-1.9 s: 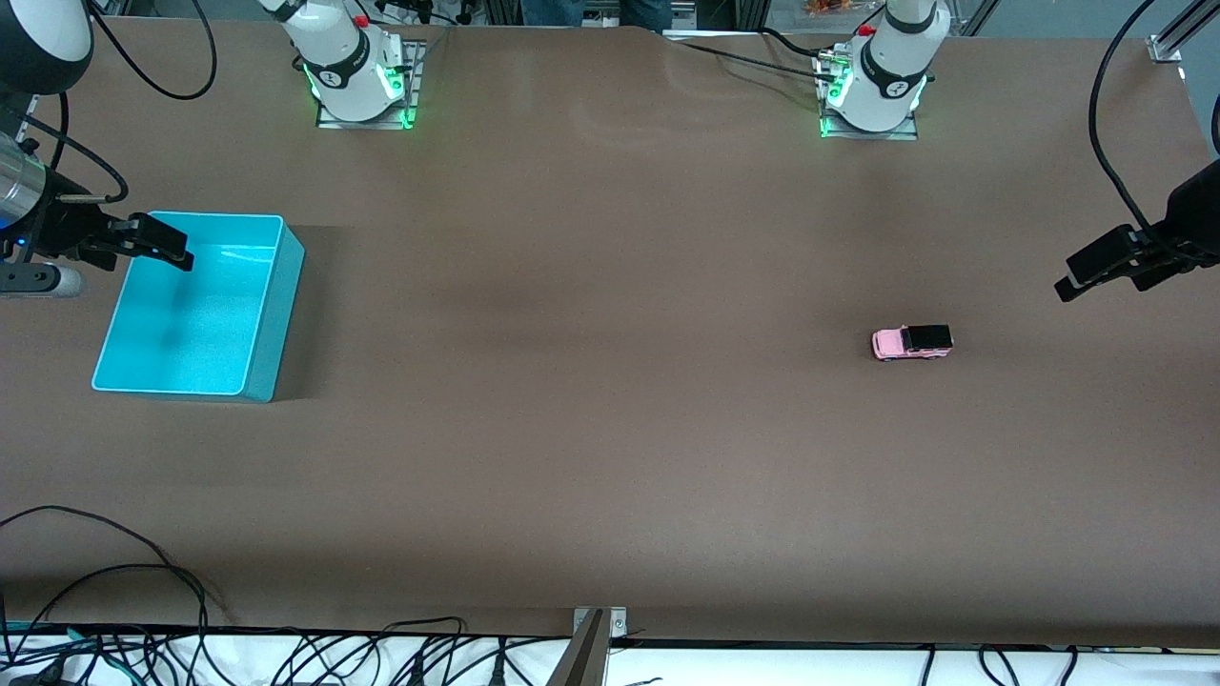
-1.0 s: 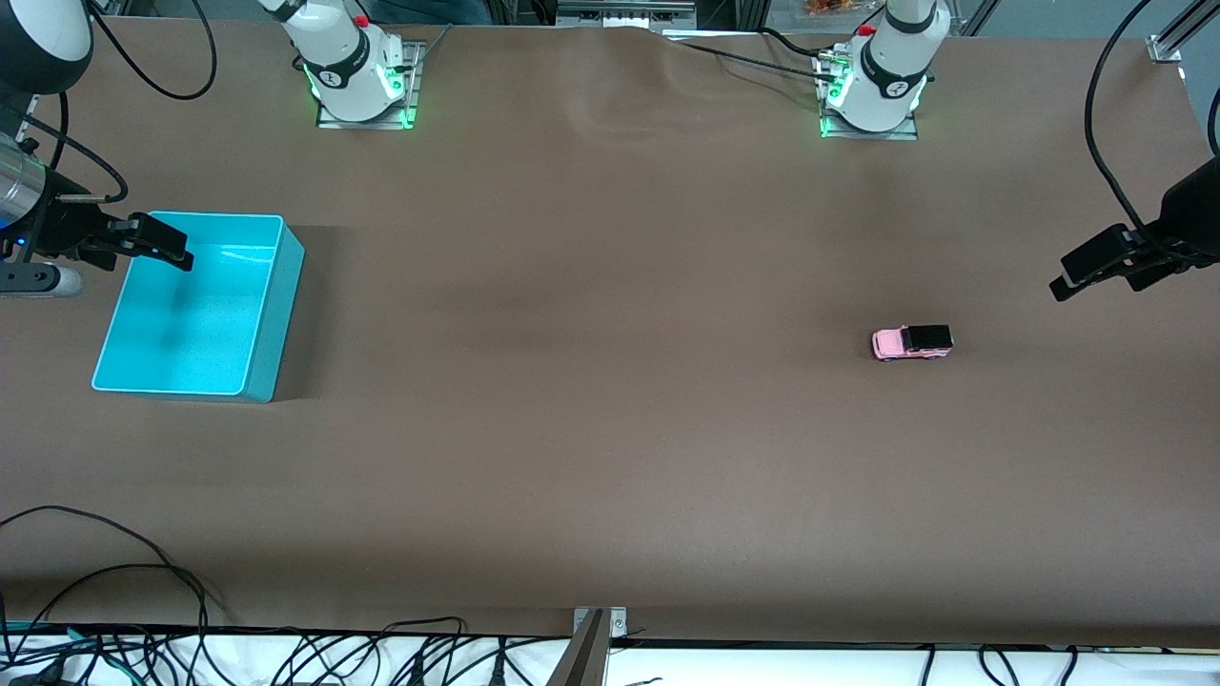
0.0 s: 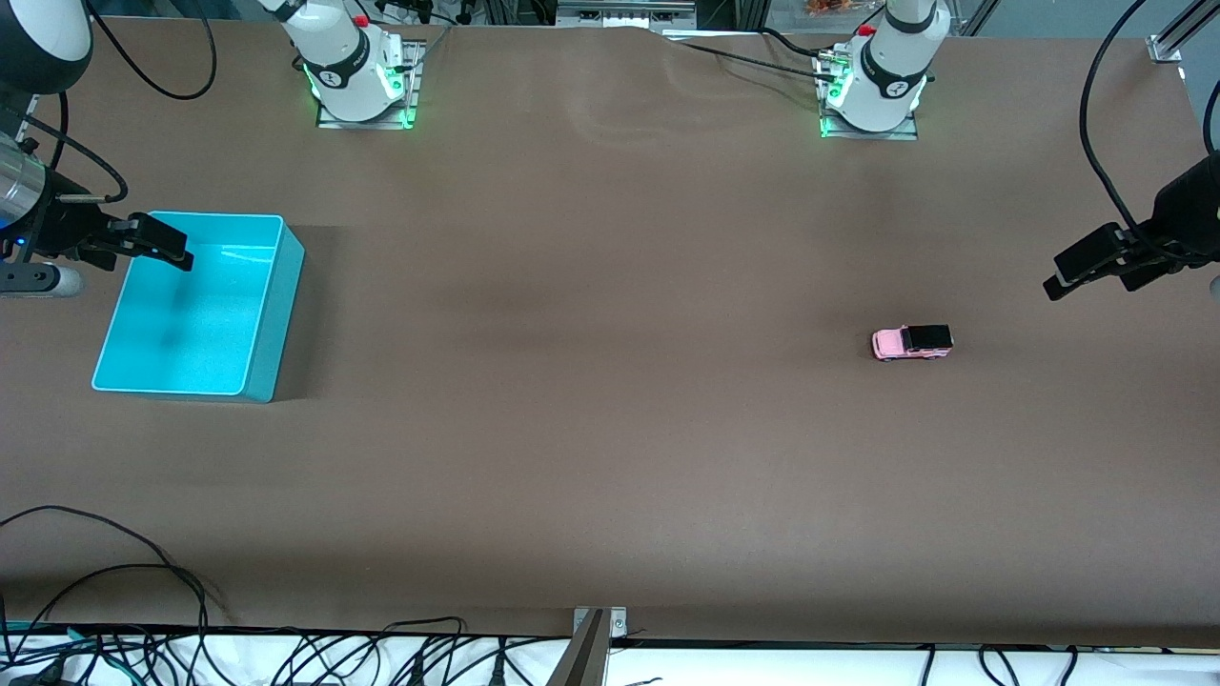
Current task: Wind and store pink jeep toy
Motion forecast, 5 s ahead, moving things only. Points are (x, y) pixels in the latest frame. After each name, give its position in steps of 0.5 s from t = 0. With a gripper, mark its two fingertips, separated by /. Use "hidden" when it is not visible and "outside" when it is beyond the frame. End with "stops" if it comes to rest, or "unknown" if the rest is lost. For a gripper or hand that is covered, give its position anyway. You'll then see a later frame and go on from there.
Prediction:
robot's left gripper: (1051, 291)/(1122, 283) (1052, 291)/(1122, 283) (1052, 291)/(1123, 283) (1053, 292)/(1123, 283) (1039, 289)/(1118, 283) (1029, 277)/(1107, 274) (1028, 271)/(1105, 269) (1040, 272)/(1117, 268) stops

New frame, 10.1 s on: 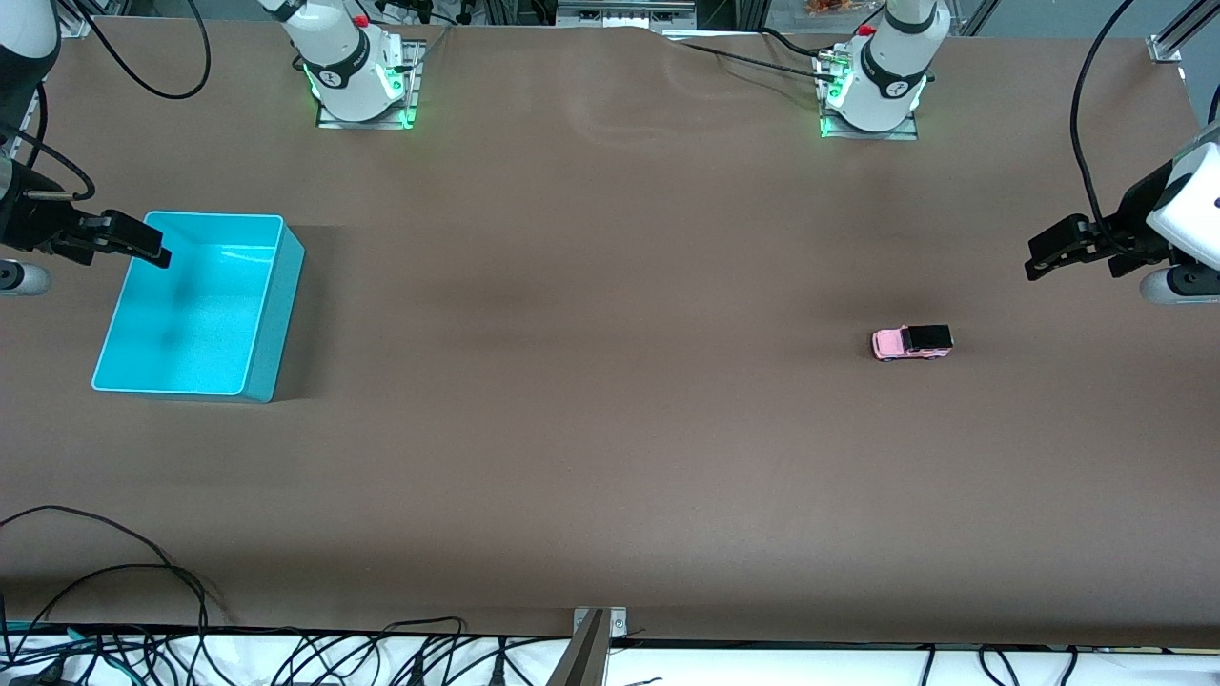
robot's left gripper: (1032, 271)/(1109, 269) (1032, 271)/(1109, 269) (1032, 271)/(1109, 269) (1029, 276)/(1106, 273) (1022, 284)/(1098, 282) (1020, 289)/(1096, 288) (1020, 290)/(1096, 289) (1020, 291)/(1096, 290) (1030, 299)/(1102, 288) (1047, 322)/(1096, 281) (1022, 338)/(1040, 278)
robot's right gripper: (94, 257)/(163, 260) (95, 252)/(164, 255) (68, 238)/(136, 245) (60, 219)/(127, 228) (40, 204)/(106, 216) (26, 187)/(91, 202) (30, 196)/(95, 209) (9, 190)/(73, 205) (14, 194)/(79, 208) (24, 206)/(90, 218) (23, 206)/(89, 218)

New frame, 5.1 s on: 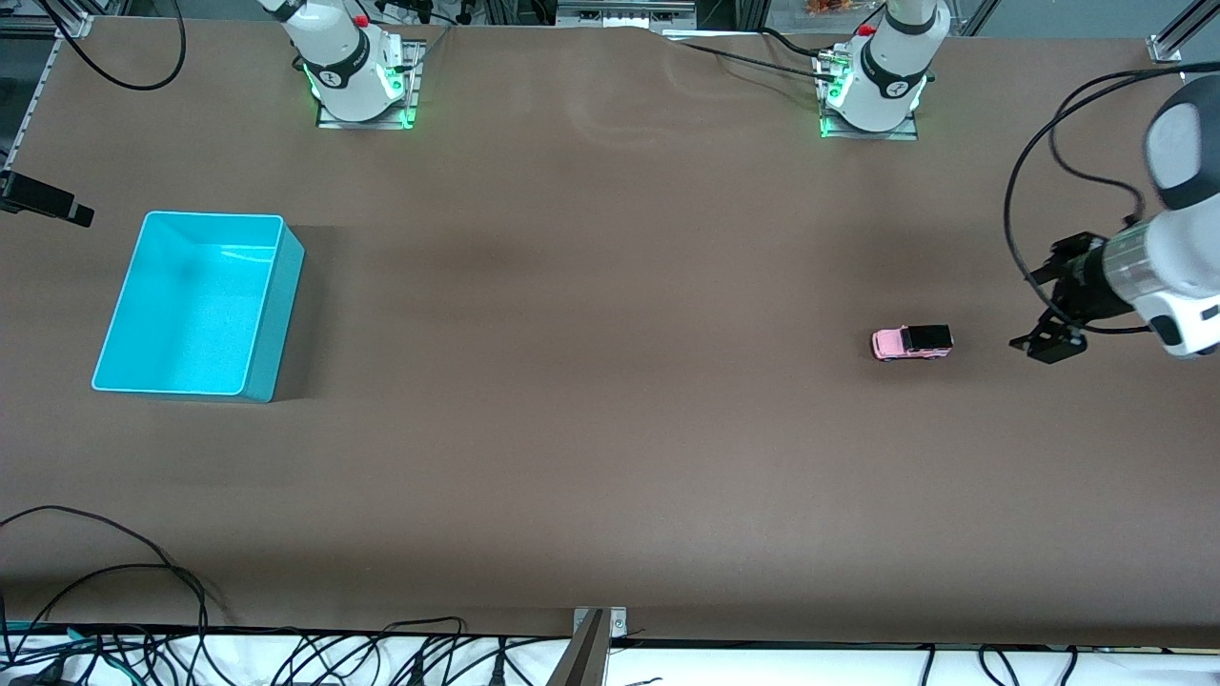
pink jeep toy: (913, 343) (913, 343) (913, 343) (913, 343) (912, 344) (900, 346) (892, 347) (900, 348) (925, 349) (957, 349) (991, 349)
robot's left gripper: (1014, 343)/(1028, 283) (983, 353)/(981, 298) (955, 358)/(947, 308) (936, 368)/(927, 320) (921, 362)/(915, 324) (905, 357)/(903, 332) (895, 358)/(893, 333) (909, 359)/(906, 334) (926, 359)/(924, 334) (967, 359)/(965, 334) (998, 359)/(996, 335)

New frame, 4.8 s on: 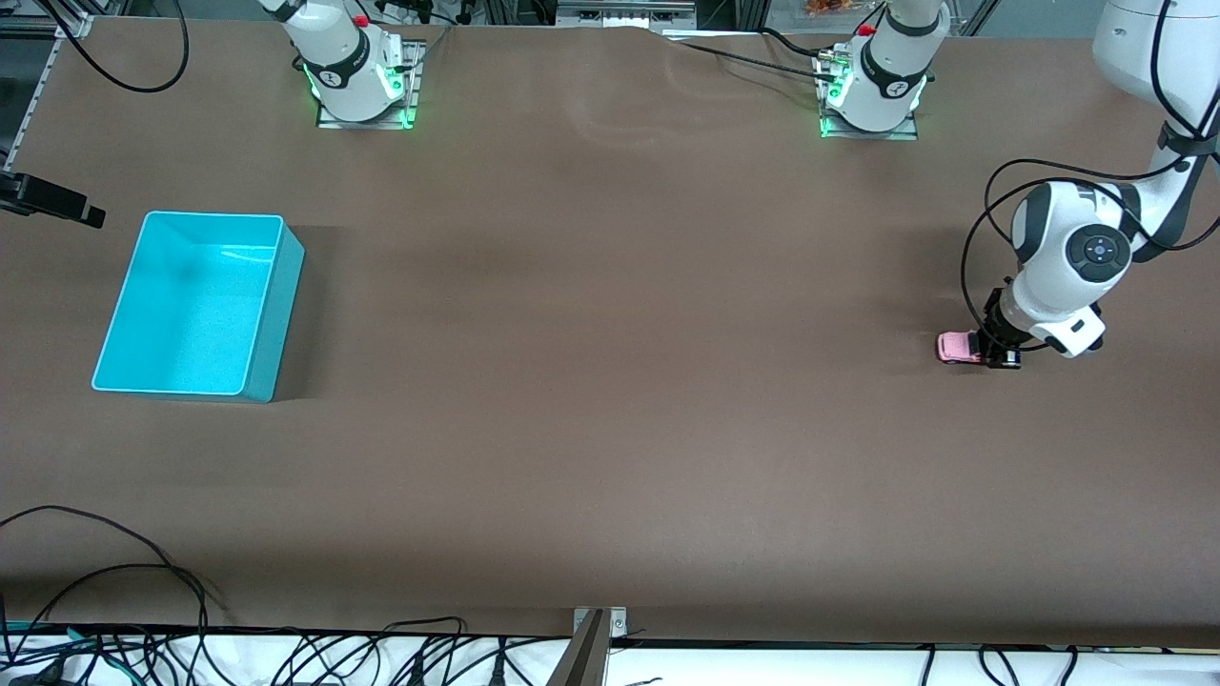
pink jeep toy: (978, 349) (1010, 349) (1013, 349) (996, 346) (944, 341) (846, 332) (724, 316) (591, 300) (473, 285) (387, 274) (361, 271)
robot's left gripper: (985, 359)/(983, 334) (1018, 359)/(1016, 335) (1024, 361)/(1022, 330) (1049, 373)/(1045, 326) (1093, 381)/(1090, 330) (1163, 381)/(1188, 332) (1177, 367)/outside (1126, 342)/(1197, 328) (1131, 327)/(1210, 323) stops
robot's right gripper: (34, 208)/(100, 219) (34, 208)/(100, 219) (34, 208)/(100, 219) (34, 208)/(100, 219) (35, 208)/(100, 219) (36, 209)/(101, 220) (43, 211)/(110, 220) (52, 214)/(124, 222) stops

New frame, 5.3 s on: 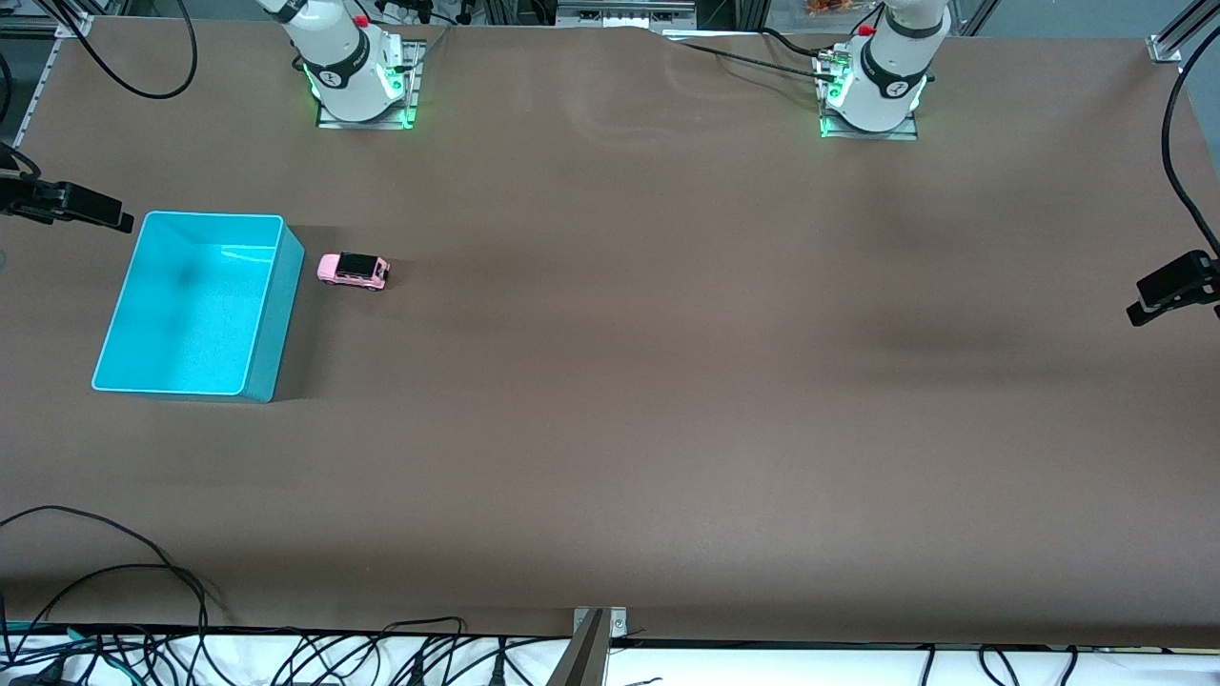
robot's left gripper: (1135, 317)/(1217, 315) (1113, 302)/(1193, 303) (1113, 298)/(1194, 299) (1111, 294)/(1193, 295) (1100, 278)/(1185, 278) stops
robot's right gripper: (56, 216)/(128, 224) (88, 236)/(155, 243) (184, 256)/(237, 262) (228, 251)/(277, 266) (290, 247)/(326, 280) (328, 237)/(343, 282) (343, 239)/(345, 286) (353, 244)/(355, 288) (354, 259)/(354, 284) (345, 274)/(344, 299) (318, 259)/(324, 284)

